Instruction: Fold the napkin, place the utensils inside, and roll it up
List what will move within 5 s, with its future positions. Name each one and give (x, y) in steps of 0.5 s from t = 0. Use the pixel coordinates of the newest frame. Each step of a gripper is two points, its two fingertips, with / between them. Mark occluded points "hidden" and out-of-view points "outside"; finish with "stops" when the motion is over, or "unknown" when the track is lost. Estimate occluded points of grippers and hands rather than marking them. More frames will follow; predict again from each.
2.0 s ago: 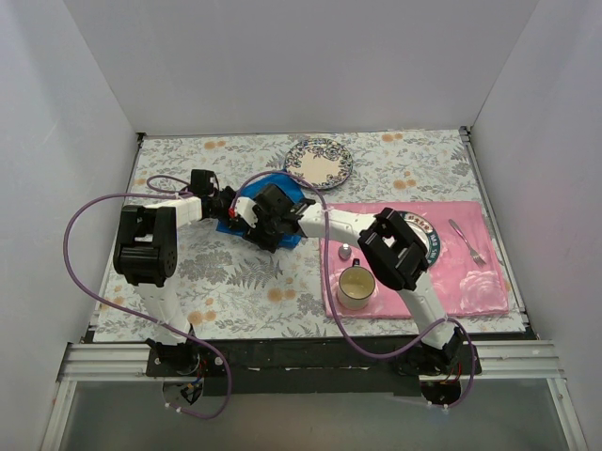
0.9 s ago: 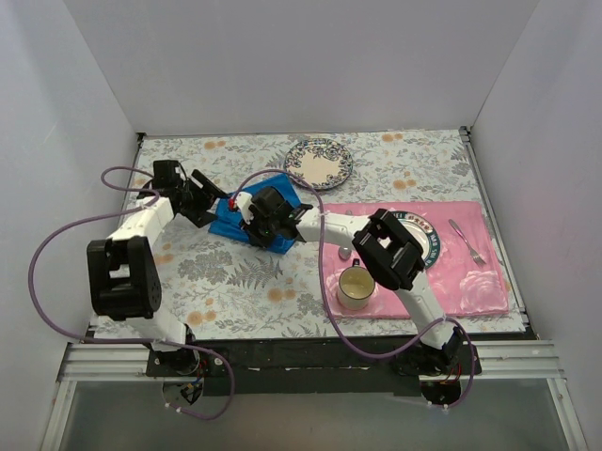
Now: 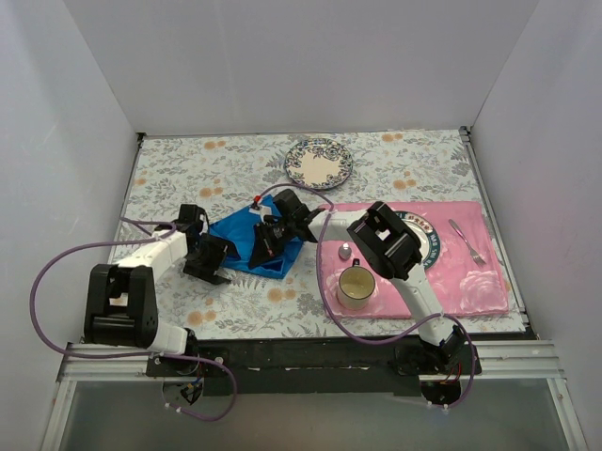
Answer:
robot's left gripper: (231, 279)/(239, 260) (238, 270)/(238, 269) (237, 267)/(238, 267) (239, 267)/(240, 267) (240, 267)/(240, 267) (218, 268)/(232, 248) (224, 281)/(238, 258) (243, 256)/(247, 249) (248, 252)/(249, 250) stops
robot's right gripper: (249, 266)/(250, 266) (249, 268)/(249, 268) (244, 273)/(250, 266) (247, 281)/(253, 265) (249, 270)/(252, 265) (247, 267)/(248, 266) (251, 265)/(251, 265) (252, 265)/(252, 265) (253, 264)/(254, 264) (265, 256)/(278, 242) (260, 269)/(266, 252)

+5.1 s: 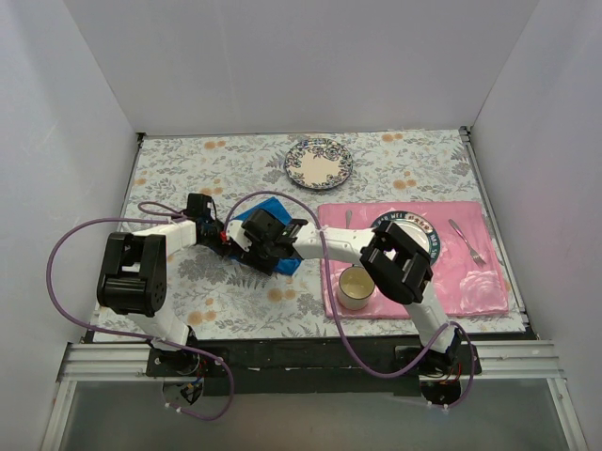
robot's left gripper: (249, 250)/(250, 250) (238, 247)/(242, 241) (218, 244)/(228, 231) (235, 264)/(244, 252) (235, 244)/(240, 237) (243, 245)/(244, 243) (244, 244)/(245, 243) (243, 245)/(244, 243) (227, 239)/(235, 231) (232, 250)/(237, 245) (242, 250)/(245, 246)
robot's right gripper: (260, 269)/(266, 253) (256, 260)/(256, 260) (252, 260)/(252, 260) (253, 265)/(253, 265) (253, 265)/(254, 265) (254, 263)/(255, 263) (252, 264)/(264, 248) (252, 270)/(259, 255) (251, 261)/(252, 261) (254, 263)/(254, 263) (255, 264)/(256, 264)

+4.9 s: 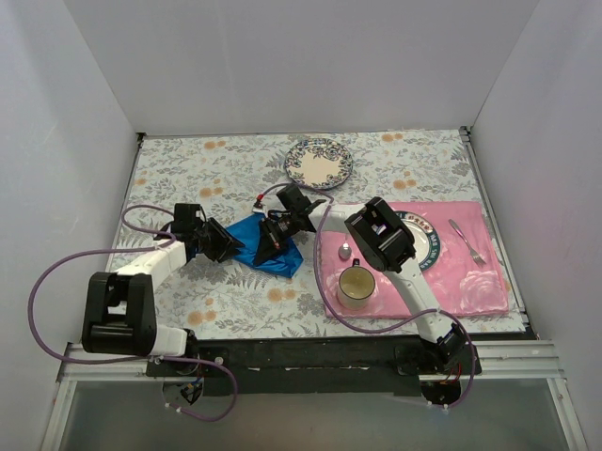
robot's left gripper: (241, 251)/(244, 246) (246, 249)/(248, 247) (249, 250)/(250, 249) (248, 251)/(249, 249) (243, 252)/(245, 251) (227, 263)/(241, 245) (243, 263)/(252, 247) (246, 257)/(249, 253) (247, 259)/(250, 255) (248, 262)/(251, 258) (243, 264)/(248, 258)
robot's right gripper: (255, 265)/(256, 265) (257, 263)/(259, 263) (261, 256)/(272, 249) (254, 263)/(265, 248) (256, 260)/(258, 257) (257, 258)/(257, 258) (256, 261)/(256, 261) (256, 260)/(259, 260) (254, 269)/(266, 253) (255, 275)/(262, 261) (257, 262)/(257, 262)

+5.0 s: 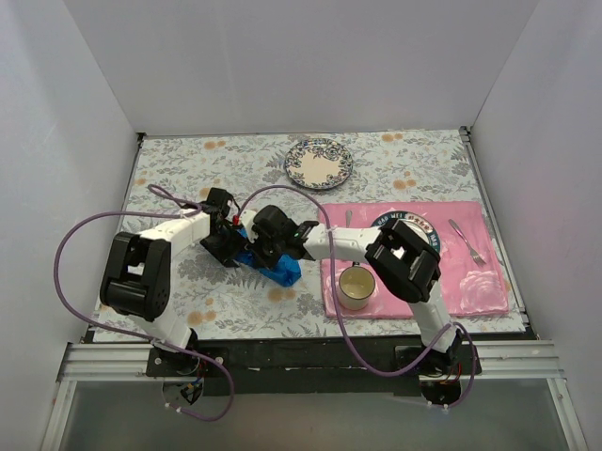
robot's left gripper: (241, 266)/(248, 257) (231, 263)/(247, 245) (250, 251)/(254, 246) (253, 253)/(255, 250) (257, 253)/(259, 250) (258, 253)/(259, 251) (249, 256)/(252, 250) (220, 259)/(232, 241) (238, 264)/(246, 250) (246, 259)/(251, 251) (251, 254)/(254, 248)
robot's right gripper: (257, 263)/(257, 262) (255, 263)/(255, 263) (259, 266)/(259, 266) (260, 269)/(261, 269) (259, 267)/(269, 258) (253, 277)/(264, 257) (258, 267)/(259, 266) (254, 262)/(255, 261) (257, 266)/(257, 266) (258, 266)/(258, 266) (256, 270)/(268, 255)

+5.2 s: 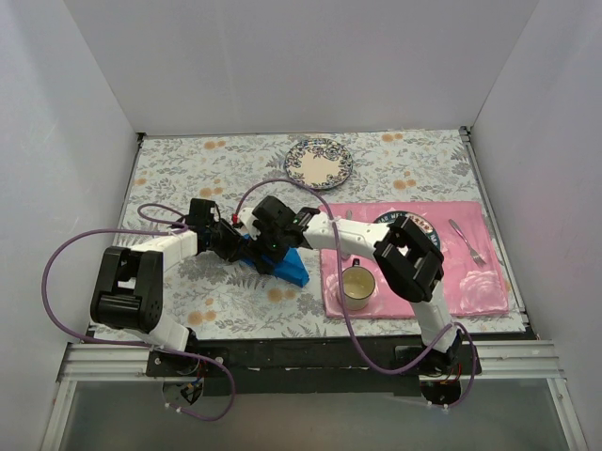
blue napkin: (274, 257) (274, 255) (271, 251) (263, 250) (263, 256) stops
robot's left gripper: (251, 253)/(255, 248) (251, 254)/(254, 249) (235, 256)/(241, 247) (230, 254)/(241, 239) (243, 260)/(248, 252) (245, 257)/(247, 255) (245, 257)/(247, 254) (244, 258)/(246, 254) (229, 252)/(238, 241) (245, 243)/(248, 238) (246, 246)/(250, 242)
robot's right gripper: (260, 271)/(272, 252) (261, 270)/(271, 250) (260, 256)/(261, 255) (257, 255)/(257, 255) (256, 262)/(256, 262) (255, 263)/(263, 257) (255, 267)/(266, 249) (259, 265)/(262, 261) (258, 262)/(261, 260) (261, 262)/(263, 262) (261, 260)/(270, 254)

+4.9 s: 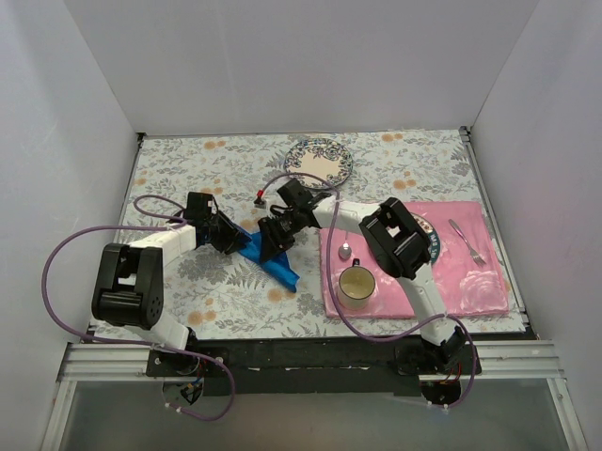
robot's left gripper: (246, 245)/(250, 240) (246, 247)/(250, 242) (246, 248)/(250, 242) (235, 248)/(244, 237) (242, 244)/(250, 233) (249, 243)/(255, 235) (249, 244)/(255, 235) (249, 244)/(255, 236) (243, 245)/(252, 234) (243, 237)/(252, 227) (253, 237)/(260, 228)
robot's right gripper: (260, 262)/(267, 259) (258, 261)/(271, 246) (260, 263)/(270, 249) (260, 257)/(263, 254) (263, 254)/(265, 254) (264, 257)/(267, 257) (261, 256)/(275, 243) (263, 265)/(277, 247) (267, 257)/(270, 253) (266, 255)/(268, 254) (264, 261)/(267, 261)

